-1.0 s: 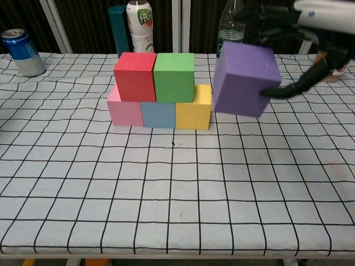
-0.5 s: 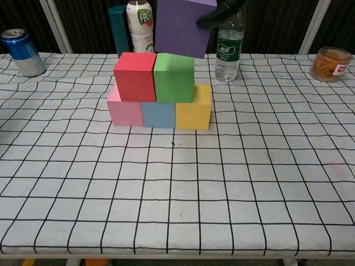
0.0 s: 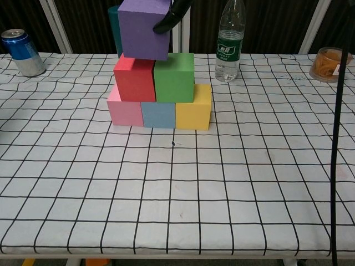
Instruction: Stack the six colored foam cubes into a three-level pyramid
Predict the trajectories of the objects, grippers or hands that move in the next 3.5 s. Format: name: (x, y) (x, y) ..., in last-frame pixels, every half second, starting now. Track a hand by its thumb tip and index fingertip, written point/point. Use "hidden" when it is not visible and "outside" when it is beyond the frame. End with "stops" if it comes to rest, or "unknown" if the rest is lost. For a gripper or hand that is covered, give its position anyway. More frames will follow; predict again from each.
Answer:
purple foam cube: (145, 27) (146, 36) (147, 39) (149, 40) stops
black five-fingered robot hand: (154, 30)/(149, 6) (155, 38)/(149, 14) (155, 42)/(149, 18) (156, 43)/(151, 19) (157, 44)/(152, 20) (160, 50)/(146, 11) outside outside

